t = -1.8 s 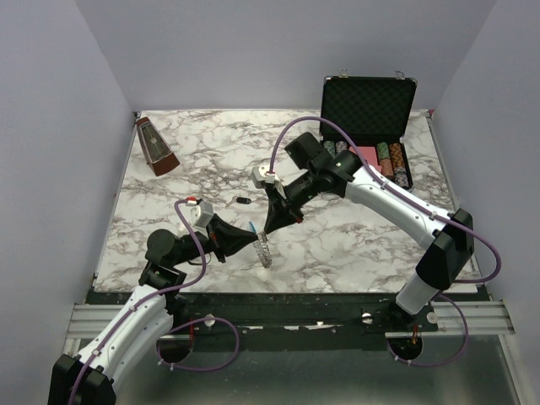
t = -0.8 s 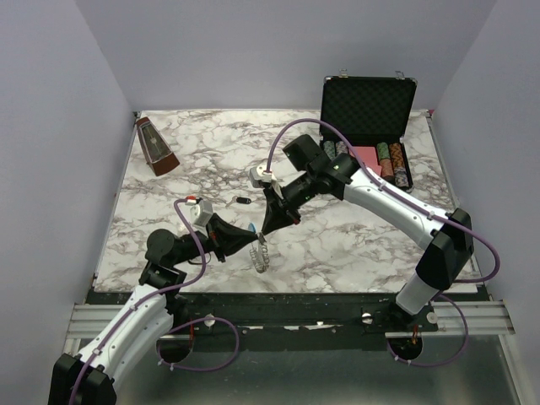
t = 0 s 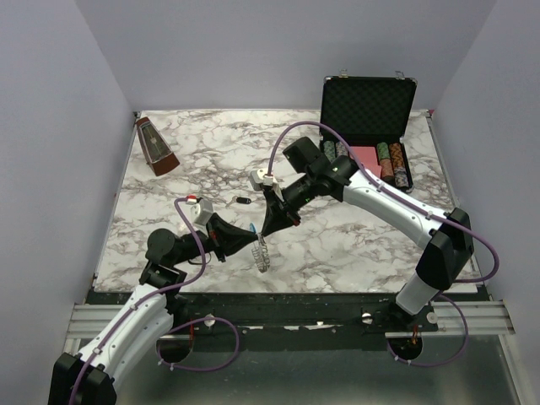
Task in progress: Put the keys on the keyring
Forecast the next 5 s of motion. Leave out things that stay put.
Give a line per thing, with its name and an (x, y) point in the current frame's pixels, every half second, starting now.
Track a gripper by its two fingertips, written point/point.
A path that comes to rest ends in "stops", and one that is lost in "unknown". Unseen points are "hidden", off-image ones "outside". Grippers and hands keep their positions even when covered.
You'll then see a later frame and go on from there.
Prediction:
metal disc with keyrings: (262, 255) (264, 255) (262, 254) (265, 256) (265, 257) (266, 261) (266, 262) (266, 263) (266, 265) (267, 263) (266, 257)
key with blue tag: (254, 230) (255, 230) (254, 230) (255, 232) hidden hidden (264, 235) (266, 241) (267, 242) (265, 239) (259, 232)
robot's left gripper: (257, 234)/(257, 234) (258, 234)/(258, 234) (259, 234)/(259, 234) (261, 236)/(261, 236) (263, 239)/(263, 239) (264, 242)/(264, 242) (265, 242)/(265, 242) (265, 241)/(265, 241) (265, 242)/(265, 242) (265, 245)/(265, 245) (264, 238)/(264, 238)
robot's right gripper: (262, 233)/(262, 233) (263, 233)/(263, 233) (264, 230)/(264, 230) (265, 230)/(265, 230) (267, 233)/(267, 233) (268, 236)/(268, 236) (266, 236)/(266, 236) (264, 235)/(264, 235) (262, 236)/(262, 236) (258, 233)/(256, 230) (268, 223)/(266, 217)

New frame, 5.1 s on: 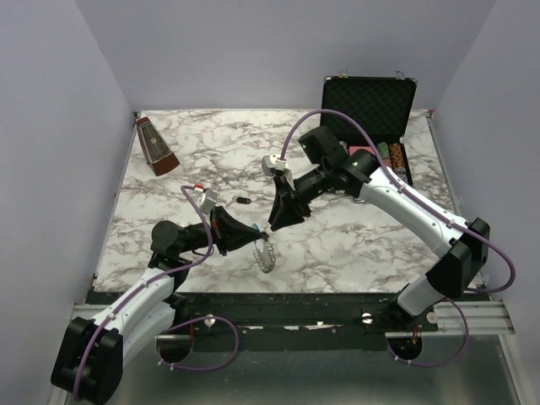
robot's left gripper: (262, 232)/(262, 232) (261, 229)/(261, 229) (260, 228)/(260, 228) (260, 229)/(260, 229) (259, 228)/(259, 228) (259, 229)/(259, 229) (259, 229)/(259, 229) (259, 228)/(259, 228) (258, 227)/(258, 227) (257, 228)/(257, 229) (246, 221)/(252, 233)
robot's right gripper: (271, 227)/(269, 221) (268, 231)/(267, 226) (266, 232)/(265, 228) (265, 234)/(264, 230) (264, 233)/(263, 228) (262, 232)/(262, 227) (262, 230)/(261, 225) (261, 230)/(261, 226) (260, 229)/(260, 229) (260, 229)/(260, 229) (265, 229)/(265, 229)

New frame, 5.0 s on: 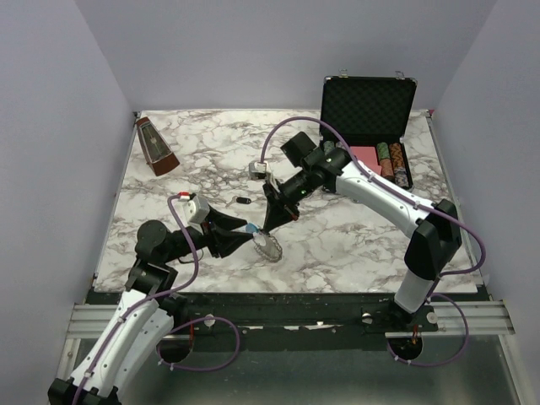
metal disc with keyrings: (267, 247) (275, 250) (274, 252) (276, 254) (275, 256) (279, 257) (276, 248) (275, 244) (276, 243) (278, 244) (281, 246)
key with blue tag: (253, 229) (258, 241) (260, 241) (262, 242) (264, 243) (265, 251) (263, 244) (265, 230) (266, 224) (266, 227) (266, 230)
robot's left gripper: (247, 221)/(253, 233) (252, 222)/(255, 239) (266, 227)/(266, 238) (270, 234)/(269, 241) (271, 239)/(271, 241) (270, 241)/(270, 241) (265, 237)/(265, 237) (264, 235)/(264, 235) (262, 222)/(265, 236) (266, 220)/(268, 230) (269, 226)/(270, 234)
robot's right gripper: (265, 229)/(265, 229) (275, 234)/(275, 234) (276, 238)/(276, 238) (276, 239)/(276, 239) (276, 240)/(276, 240) (275, 239)/(275, 239) (273, 230)/(273, 230) (272, 224)/(272, 224) (274, 219)/(274, 219) (277, 228)/(277, 228) (277, 228)/(277, 228)

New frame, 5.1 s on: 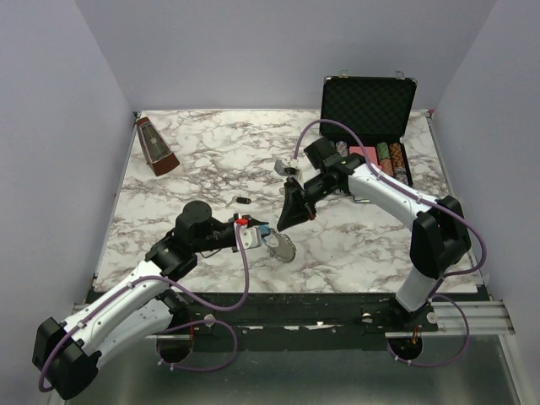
robot's left gripper: (270, 225)/(271, 233) (271, 229)/(271, 232) (272, 231)/(272, 231) (272, 231)/(272, 231) (271, 231)/(271, 231) (268, 220)/(270, 232) (258, 219)/(264, 229) (245, 224)/(255, 234) (248, 216)/(262, 239) (250, 215)/(264, 234) (242, 211)/(260, 233)

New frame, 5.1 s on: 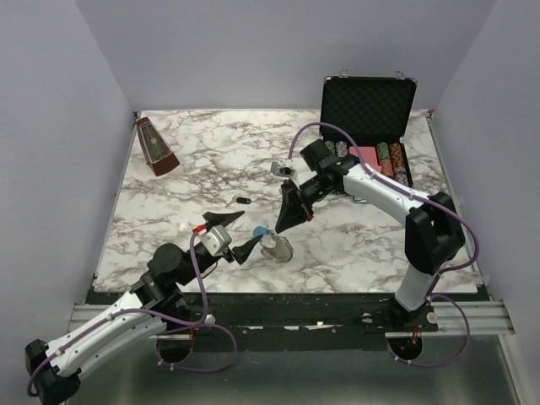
metal disc with keyrings: (277, 247) (279, 246) (278, 247) (277, 248) (276, 249) (273, 247) (270, 245) (271, 245) (270, 246) (268, 245) (267, 236)
key with blue tag: (262, 231) (262, 231) (262, 236) (262, 241) (264, 239) (270, 226) (265, 222) (265, 222) (263, 223) (258, 223) (252, 220)
robot's left gripper: (246, 213)/(263, 234) (267, 226)/(274, 243) (268, 227)/(273, 239) (271, 229)/(274, 236) (272, 232)/(272, 232) (271, 230)/(271, 230) (269, 229)/(269, 229) (270, 229)/(270, 229) (266, 224)/(271, 232) (246, 214)/(260, 230) (240, 208)/(252, 230)
robot's right gripper: (276, 230)/(276, 230) (276, 230)/(276, 230) (275, 230)/(275, 230) (275, 231)/(275, 231) (275, 232)/(275, 232) (273, 228)/(273, 228) (270, 228)/(270, 227) (270, 228)/(269, 228) (269, 229)/(269, 229) (268, 231)/(268, 231) (262, 207)/(262, 207)

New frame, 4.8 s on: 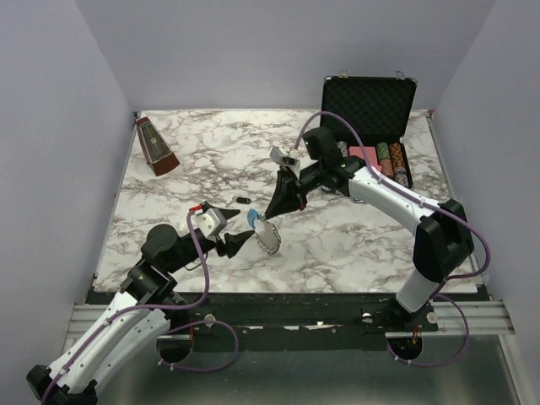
key with blue tag: (254, 218) (248, 223) (252, 221) (255, 223) (253, 231) hidden hidden hidden hidden hidden hidden
robot's left gripper: (242, 212)/(255, 230) (242, 207)/(251, 224) (256, 214)/(260, 224) (260, 218)/(261, 223) (262, 220)/(262, 222) (261, 221)/(261, 221) (261, 231)/(261, 231) (257, 236)/(257, 236) (255, 212)/(260, 225) (259, 217)/(261, 222) (262, 223)/(262, 223)

